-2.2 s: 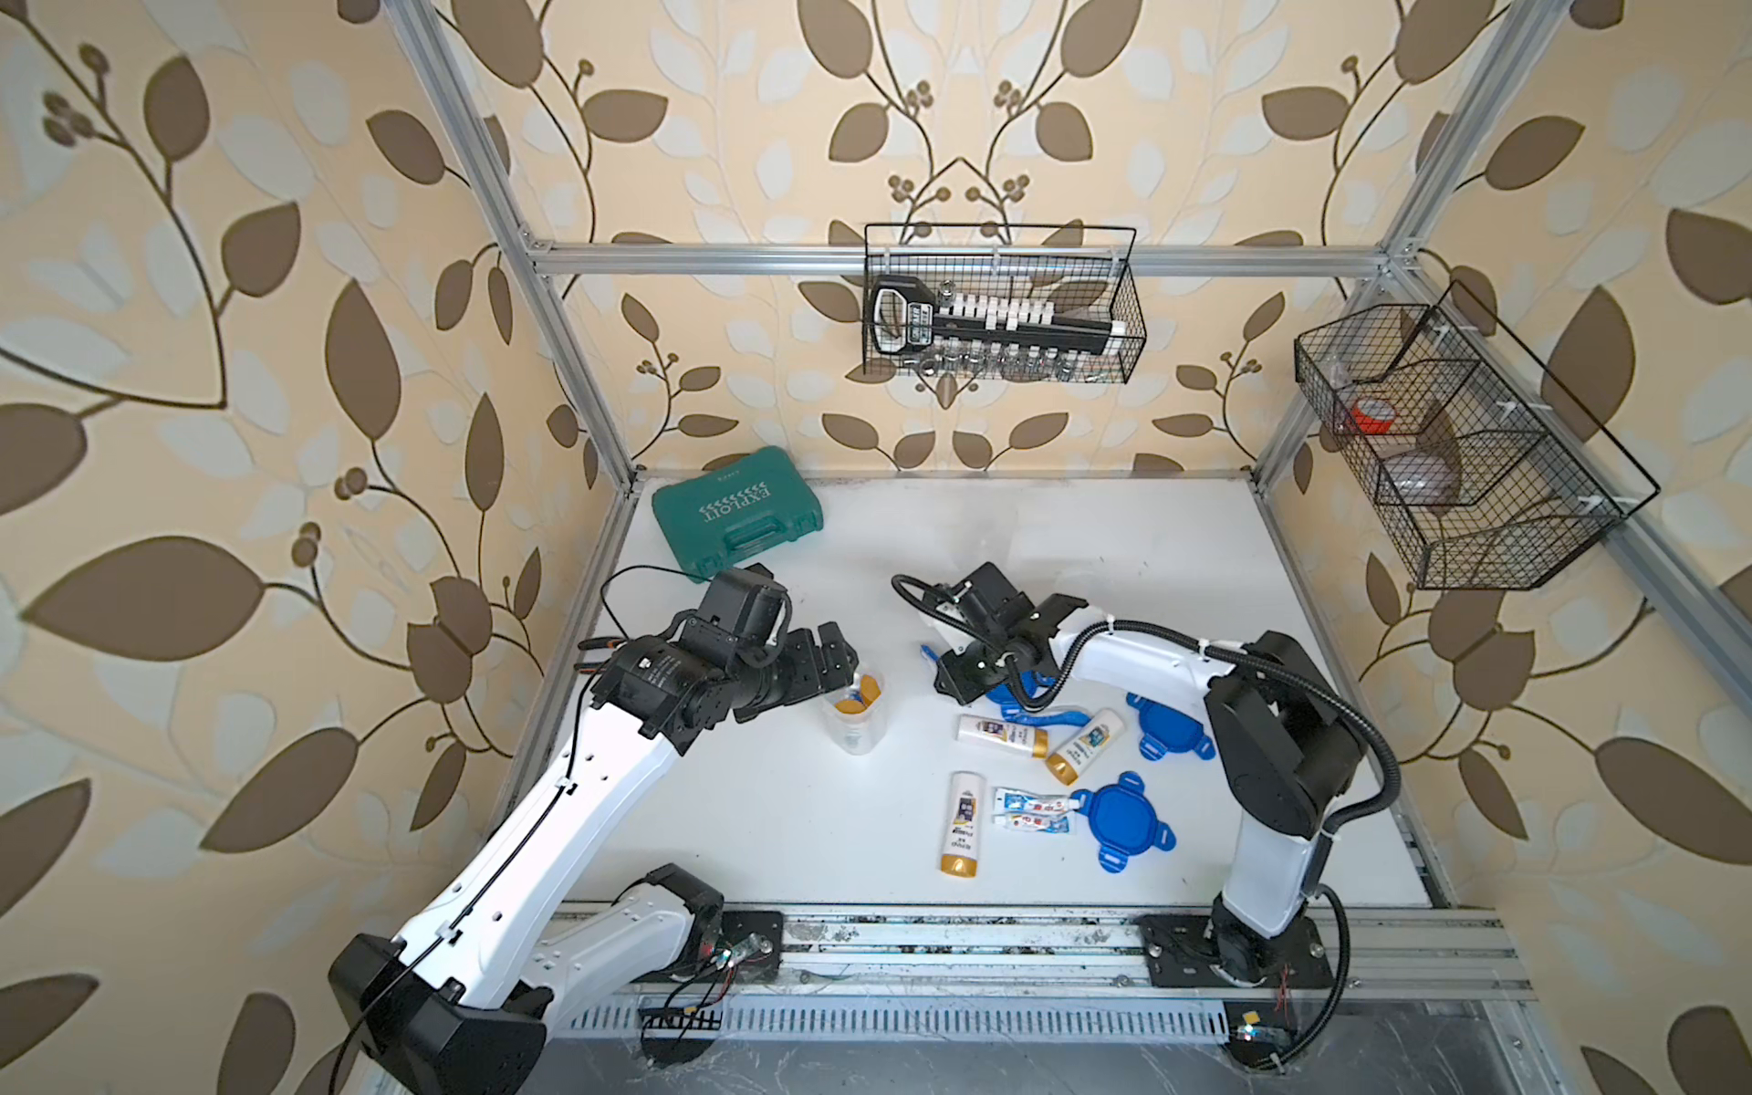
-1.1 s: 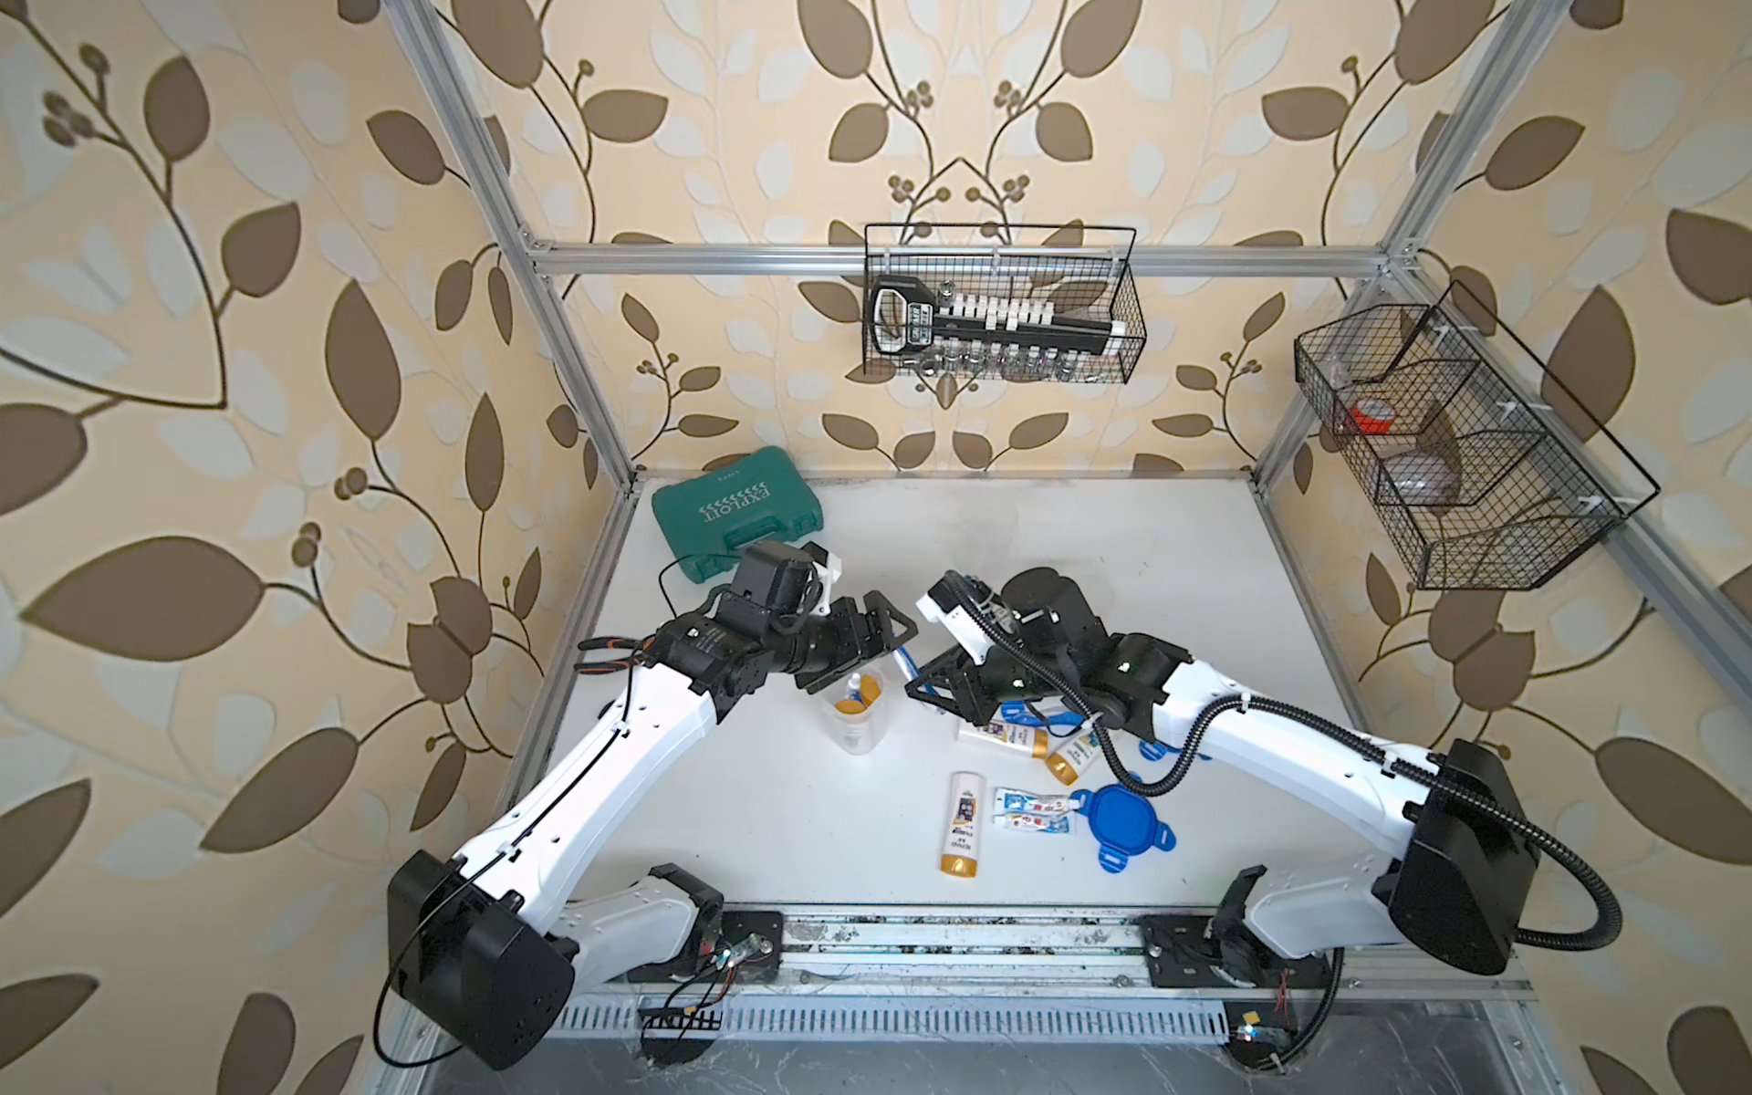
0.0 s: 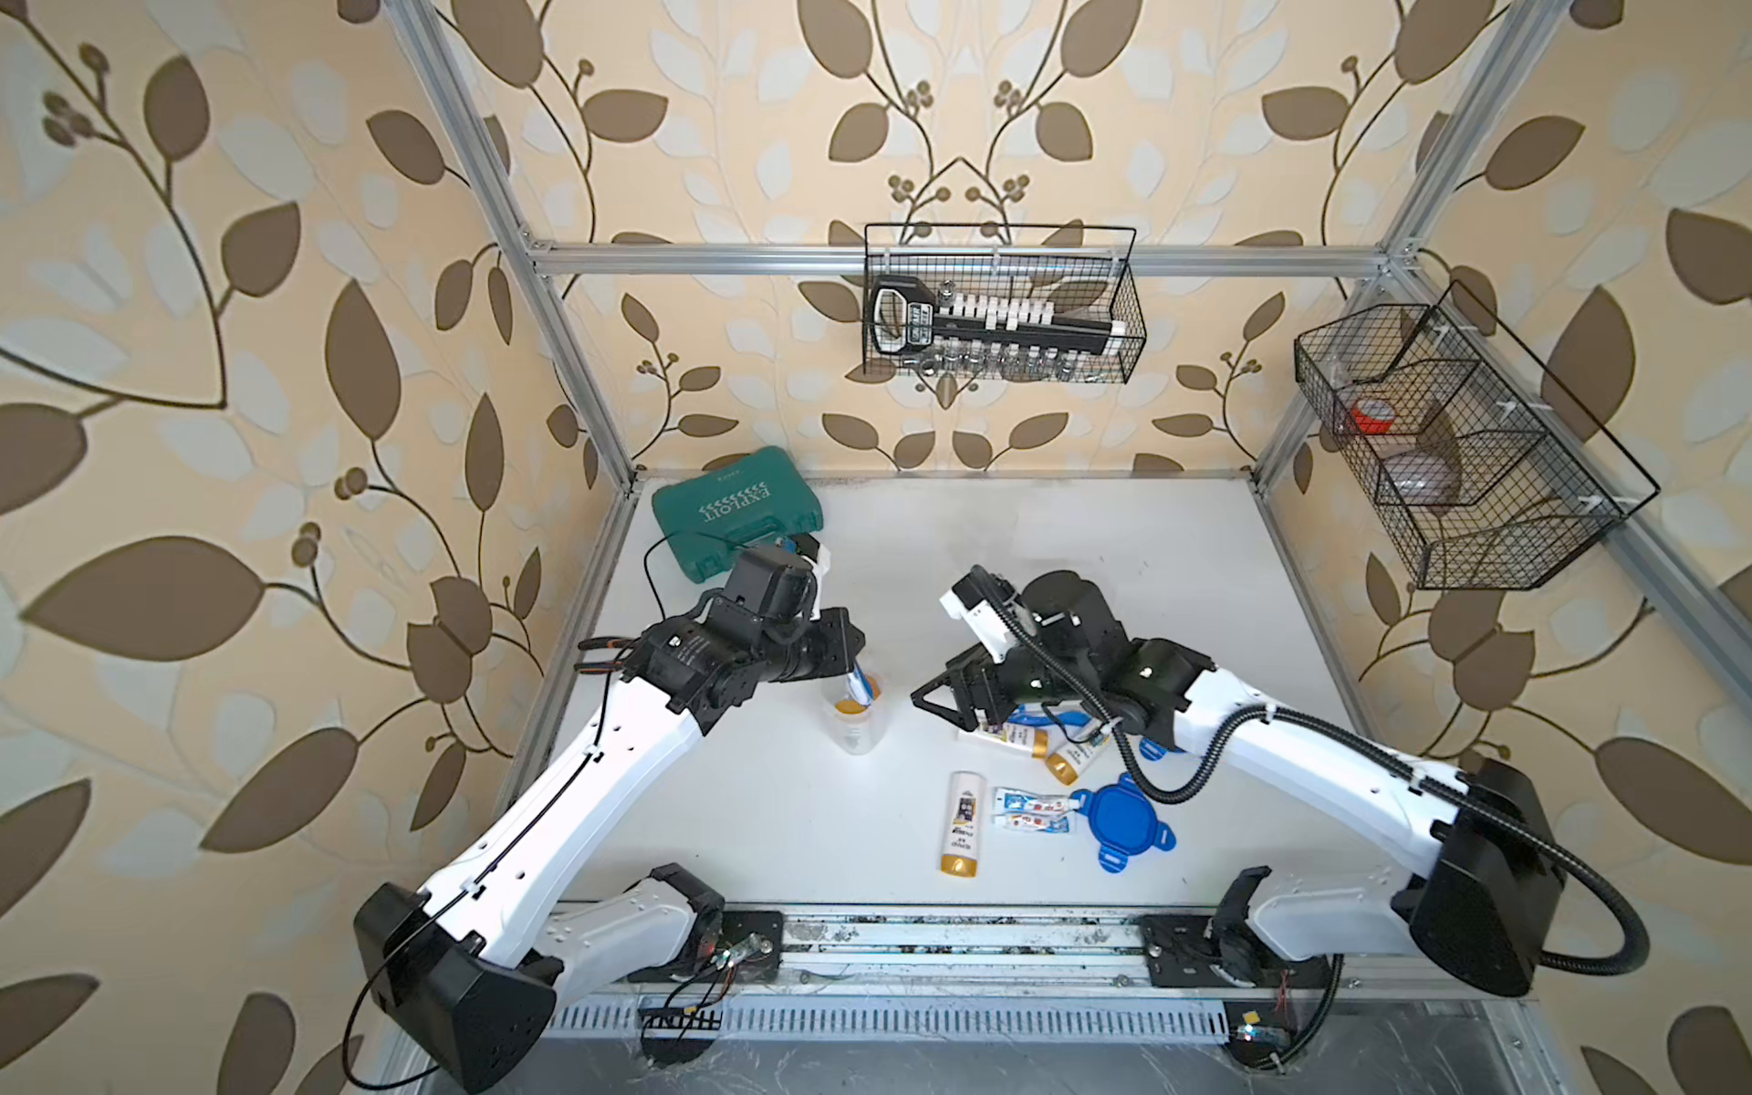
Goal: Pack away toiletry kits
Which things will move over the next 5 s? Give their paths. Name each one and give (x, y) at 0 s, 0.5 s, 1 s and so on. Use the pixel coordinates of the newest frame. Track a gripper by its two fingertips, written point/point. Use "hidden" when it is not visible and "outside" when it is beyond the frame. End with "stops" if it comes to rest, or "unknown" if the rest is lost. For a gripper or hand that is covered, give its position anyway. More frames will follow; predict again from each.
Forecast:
robot's left gripper: (852, 642)/(862, 641) (847, 631)/(858, 633) (843, 643)/(854, 646) (845, 647)/(867, 652) (819, 652)/(876, 663) (839, 671)/(910, 677) (853, 690)/(922, 697) (932, 744)/(986, 783) (975, 764)/(1019, 800) (974, 741)/(1033, 785) (941, 700)/(1006, 731)
robot's right gripper: (913, 698)/(945, 671) (949, 694)/(988, 670) (953, 695)/(992, 674) (967, 676)/(1008, 659) (998, 656)/(1046, 645) (1056, 679)/(1116, 684) (1070, 726)/(1129, 735) (1068, 682)/(1121, 700) (1099, 681)/(1152, 706) (1138, 703)/(1200, 745) (1148, 694)/(1211, 734)

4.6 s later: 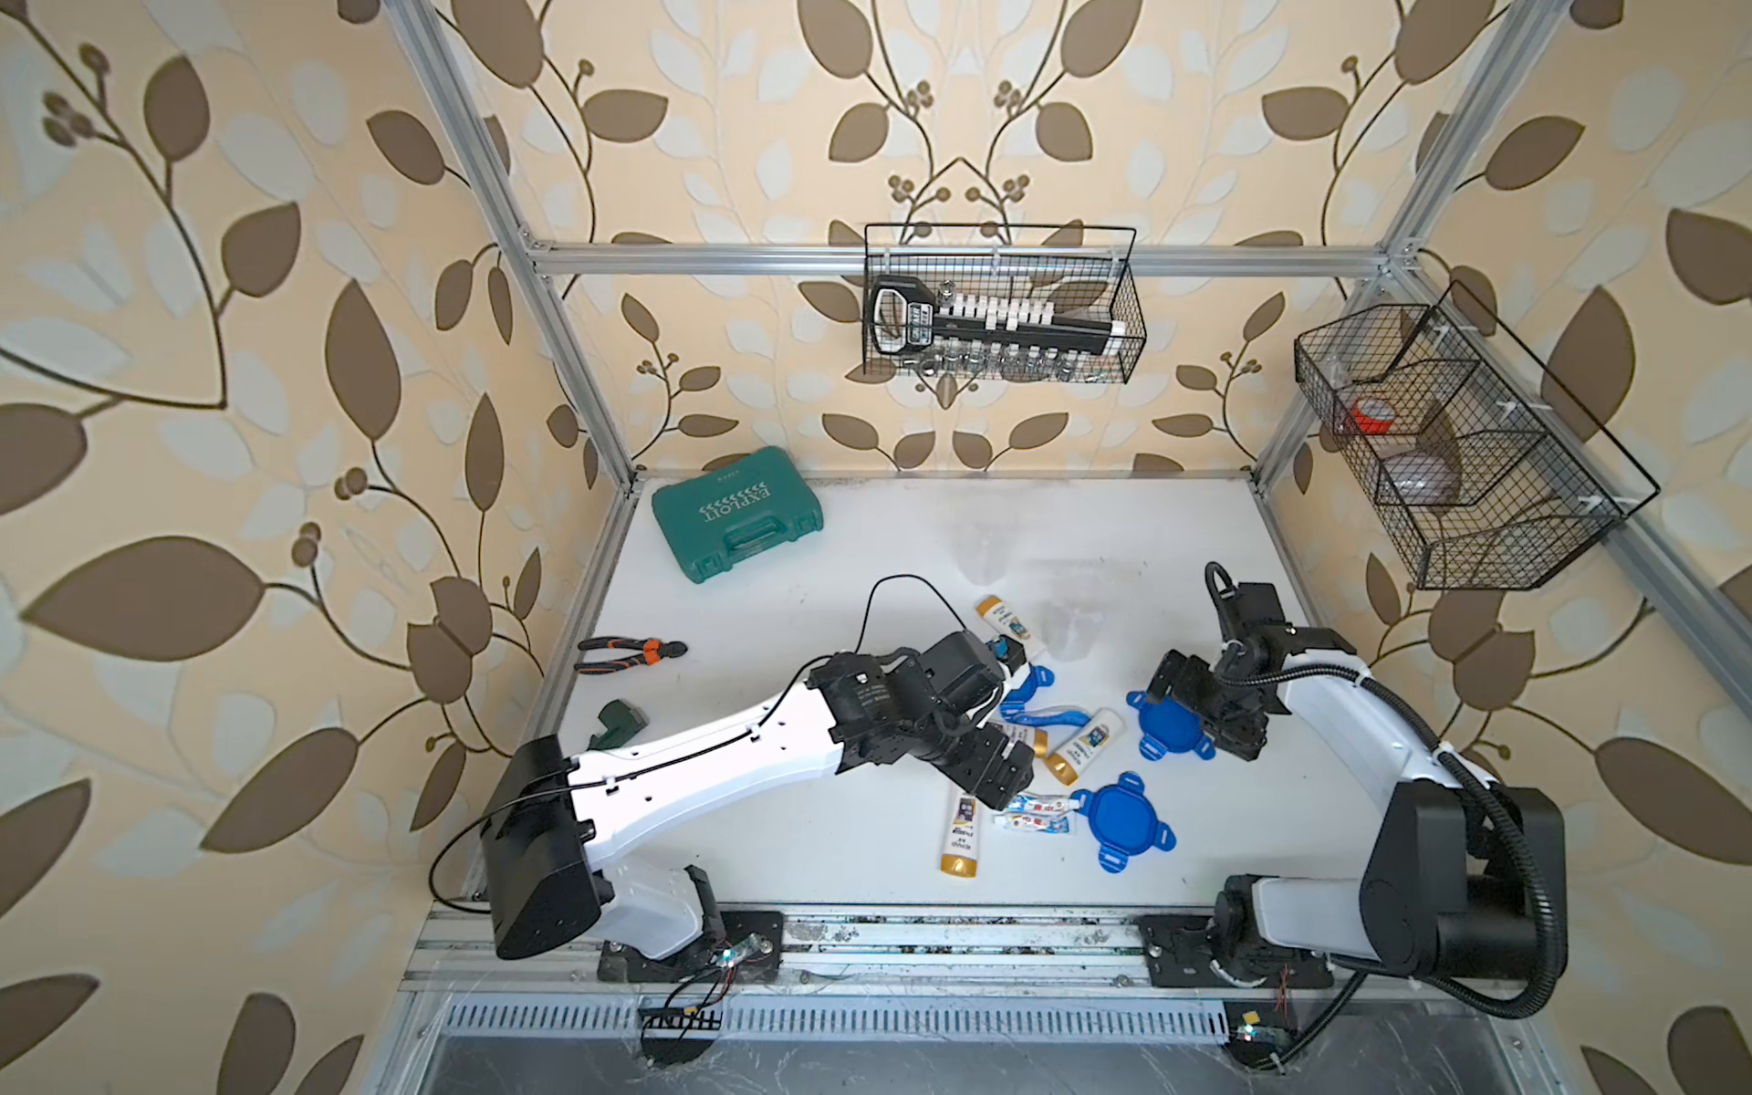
blue clip-on lid: (1169, 725) (1169, 725) (1152, 721) (1139, 716) (1137, 714) (1125, 708) (1045, 673) (964, 638) (953, 653) (946, 664) (945, 668)
robot's left gripper: (966, 734)/(1029, 780) (932, 689)/(997, 714) (903, 678)/(964, 692) (887, 670)/(946, 678) (881, 676)/(941, 682) (874, 674)/(934, 679) (744, 656)/(803, 627) (766, 704)/(793, 684) (825, 715)/(849, 698) (829, 724)/(851, 708) (820, 740)/(843, 725)
robot's right gripper: (1149, 698)/(1211, 741) (1146, 701)/(1209, 739) (1129, 712)/(1197, 740) (1108, 705)/(1177, 727) (1105, 699)/(1172, 717) (1112, 704)/(1169, 717) (1083, 658)/(1143, 661) (942, 647)/(1000, 623) (930, 664)/(984, 633) stops

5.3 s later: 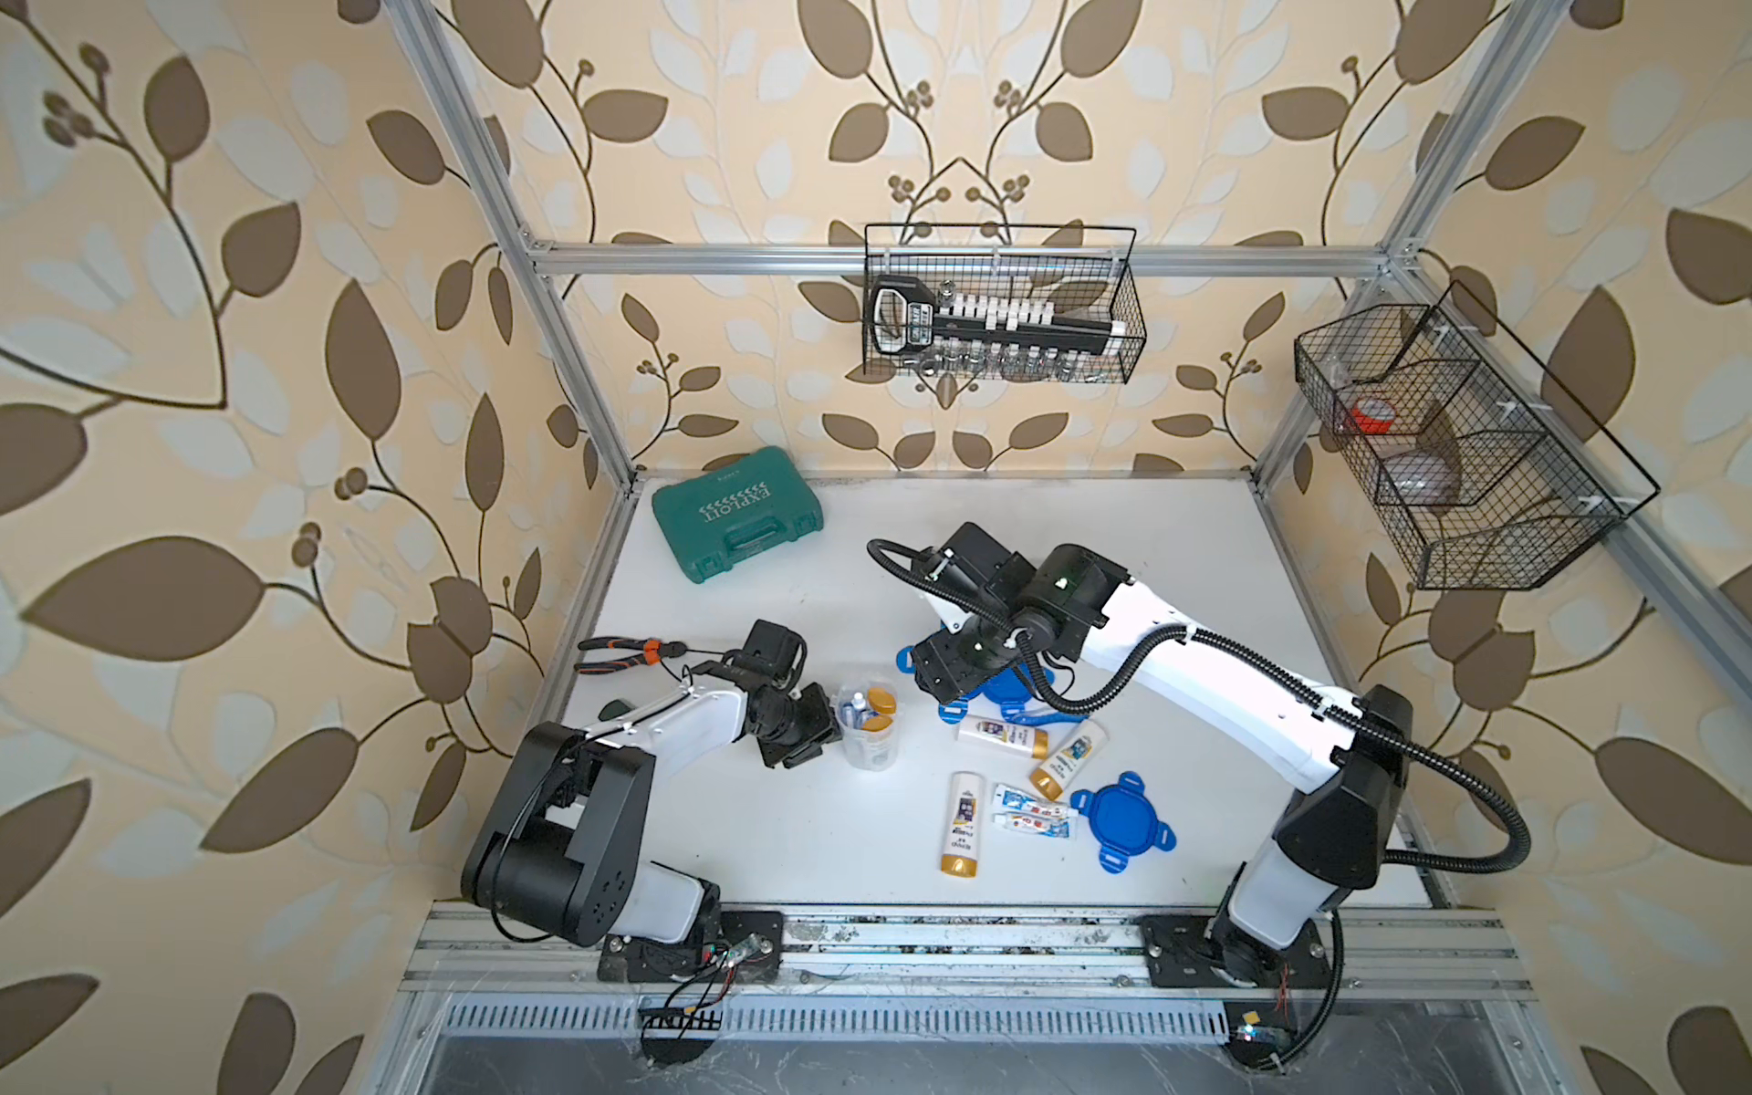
blue clip-on lid: (945, 671) (949, 671) (948, 669) (916, 681) (901, 705) stops
robot's left gripper: (822, 750)/(845, 735) (838, 763)/(863, 748) (785, 773)/(828, 750) (755, 739)/(801, 709) (758, 740)/(804, 711) stops
robot's right gripper: (923, 680)/(975, 649) (929, 681)/(982, 651) (932, 675)/(986, 645) (866, 695)/(921, 662) (883, 712)/(937, 676) (873, 719)/(925, 683) stops

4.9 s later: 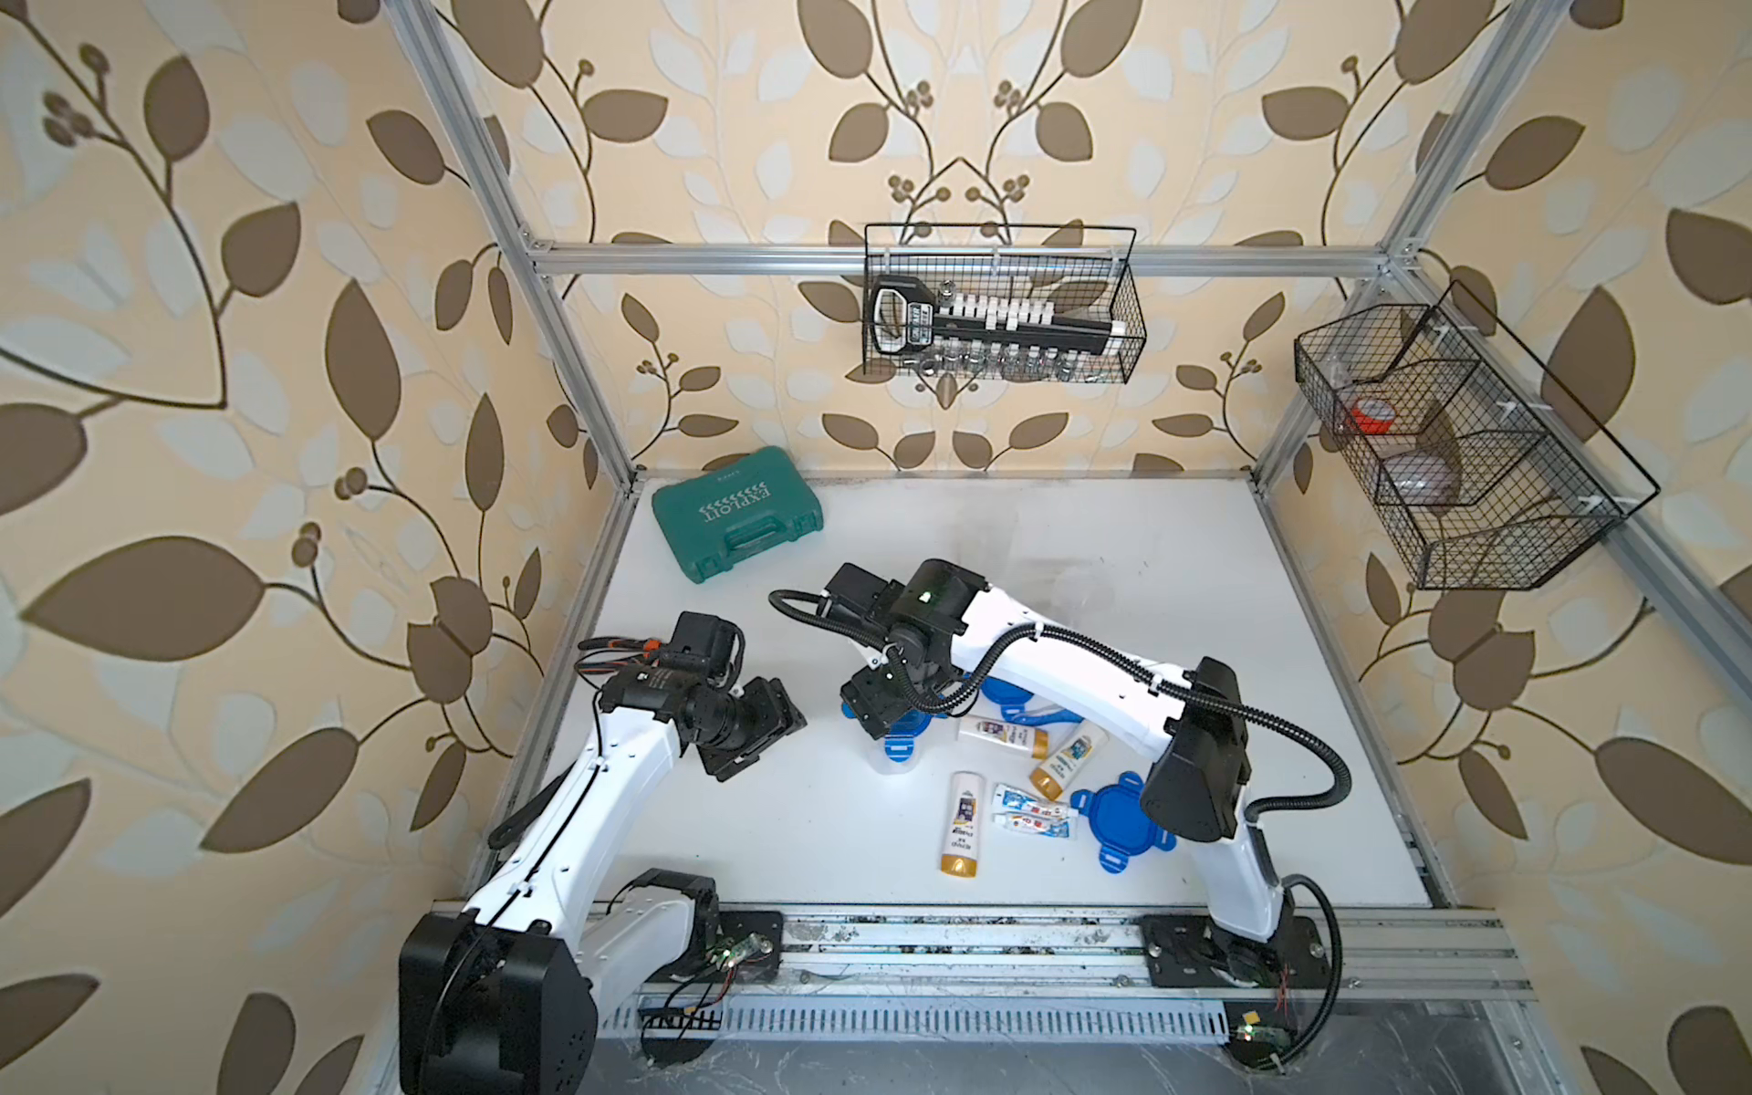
robot's left gripper: (759, 754)/(803, 721) (759, 753)/(803, 721) (759, 754)/(803, 721) (744, 748)/(794, 714) (754, 705)/(808, 682) (811, 699)/(853, 688) (829, 705)/(869, 697) (839, 704)/(878, 697) (843, 700)/(885, 692) (816, 700)/(876, 691) (831, 706)/(875, 699)
robot's right gripper: (869, 724)/(919, 687) (864, 723)/(914, 686) (857, 731)/(916, 687) (851, 721)/(913, 678) (892, 696)/(952, 668) (902, 701)/(943, 689) (902, 701)/(941, 689) (901, 703)/(937, 693) (896, 700)/(936, 689) (915, 688)/(961, 674) (913, 702)/(950, 691)

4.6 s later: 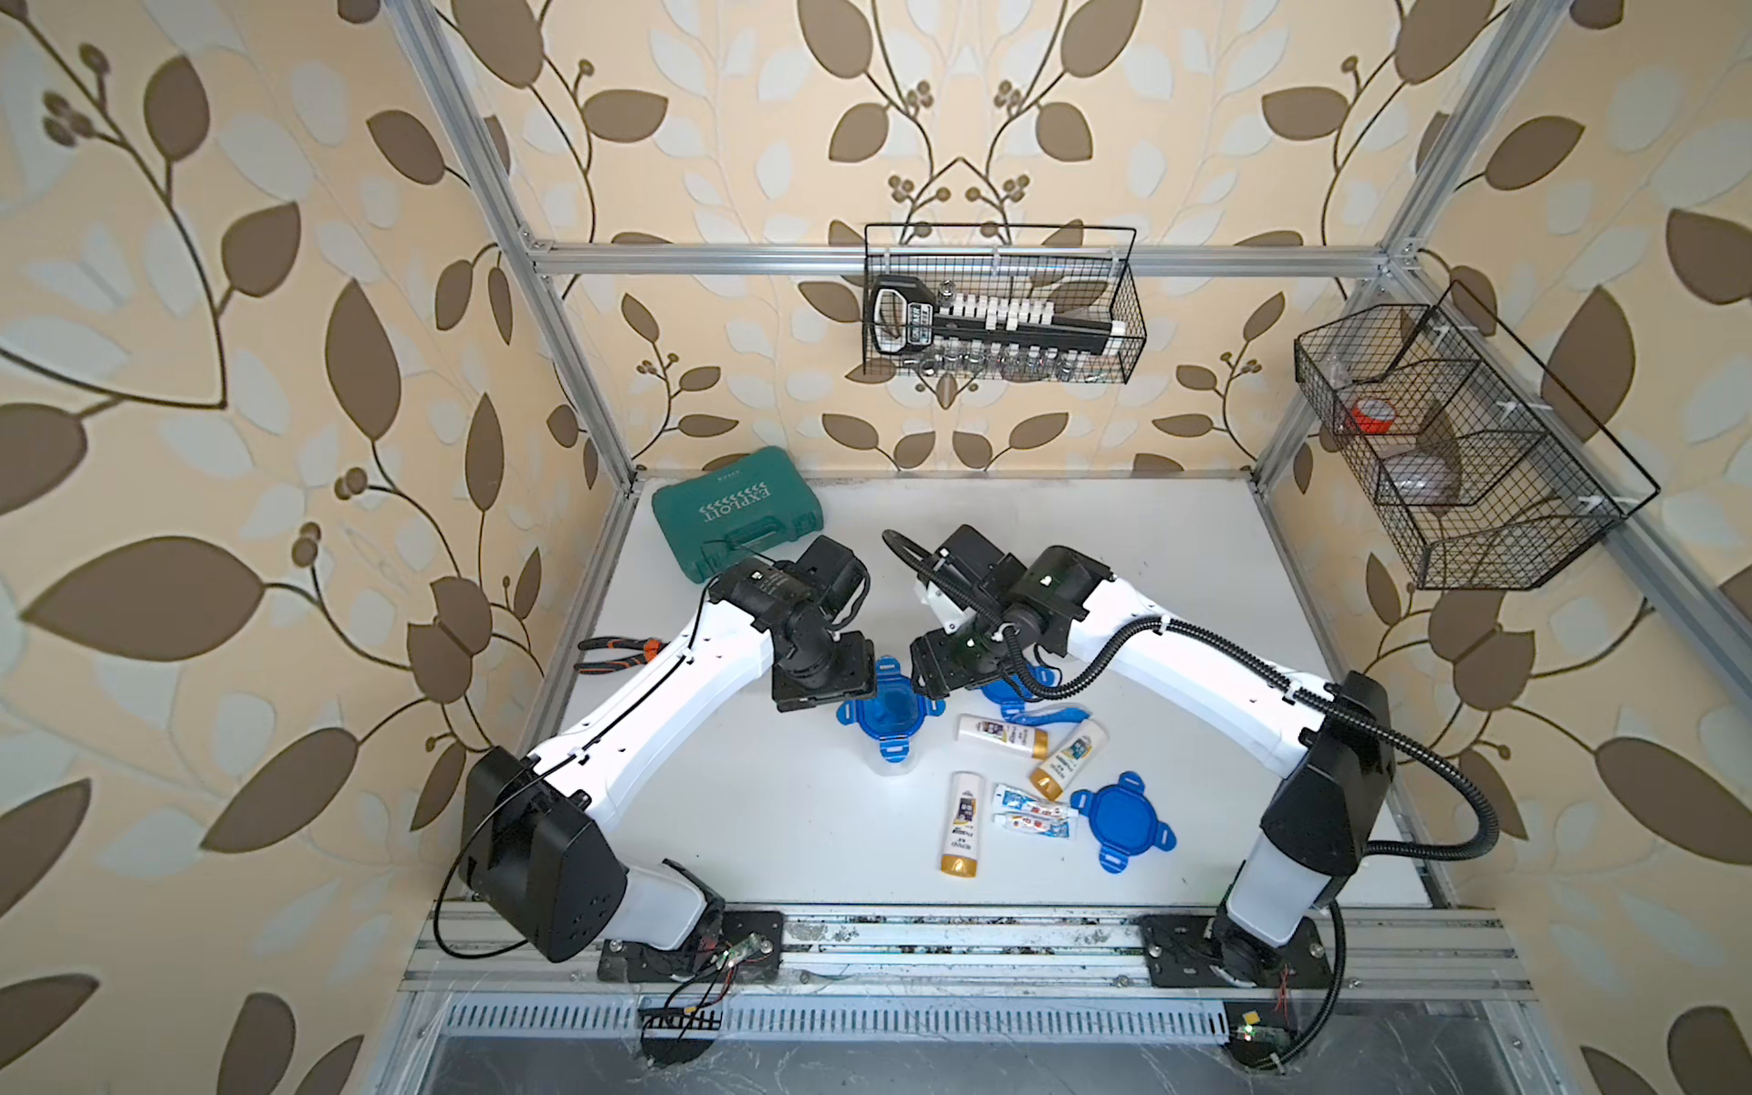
robot's left gripper: (819, 702)/(872, 693) (832, 711)/(875, 703) (851, 715)/(891, 705) (859, 714)/(897, 703) stops
robot's right gripper: (915, 687)/(960, 673) (913, 706)/(949, 696) (909, 710)/(939, 704) (905, 710)/(945, 700) (916, 696)/(966, 681) (921, 705)/(950, 697) (923, 705)/(947, 701) (919, 707)/(947, 702) (931, 703)/(964, 697) (926, 716)/(951, 713) (915, 716)/(937, 717)

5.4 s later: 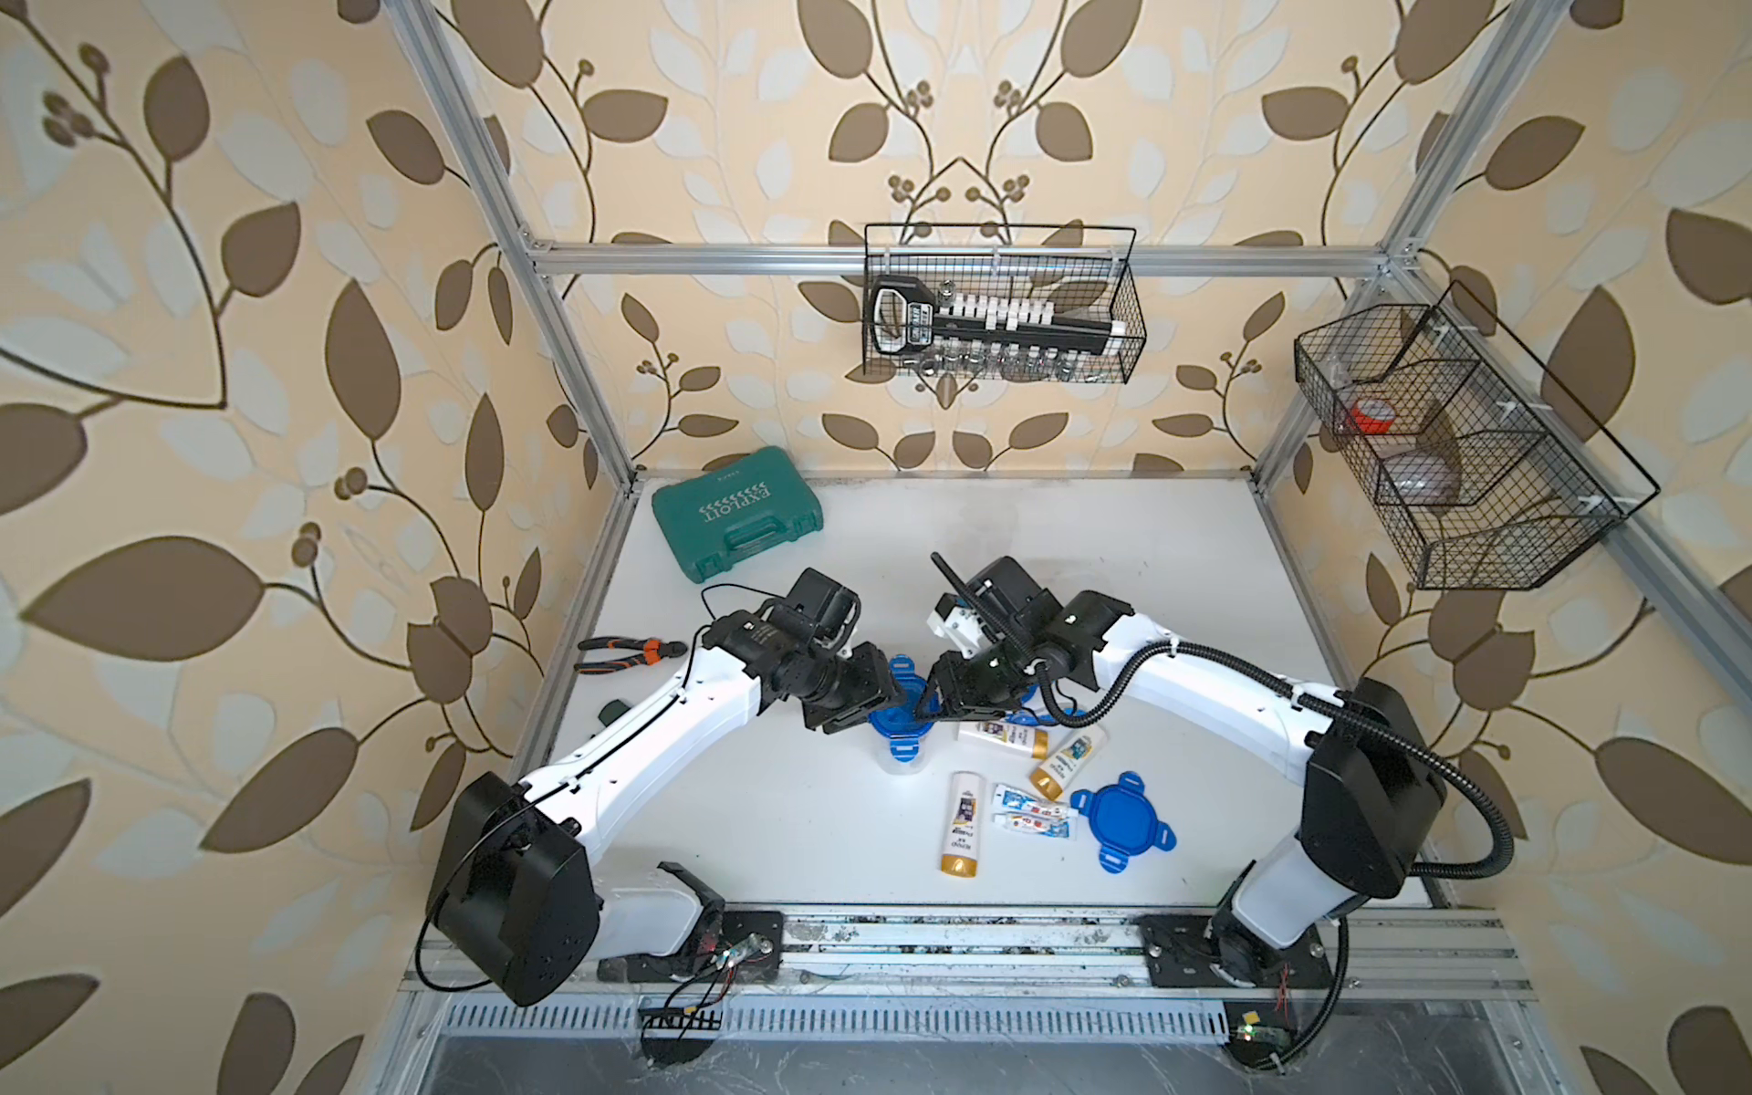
robot's left gripper: (875, 717)/(907, 701) (872, 720)/(908, 700) (829, 706)/(875, 690) (822, 673)/(857, 662) (829, 712)/(865, 704) (813, 736)/(852, 726) (826, 667)/(865, 657) (865, 659)/(902, 652) (862, 690)/(899, 682) (863, 696)/(899, 686) (871, 709)/(906, 695)
robot's right gripper: (915, 716)/(936, 717) (913, 717)/(937, 717) (926, 706)/(959, 701) (945, 733)/(978, 730) (934, 715)/(965, 713) (920, 682)/(950, 680) (961, 716)/(990, 711) (938, 741)/(965, 736) stops

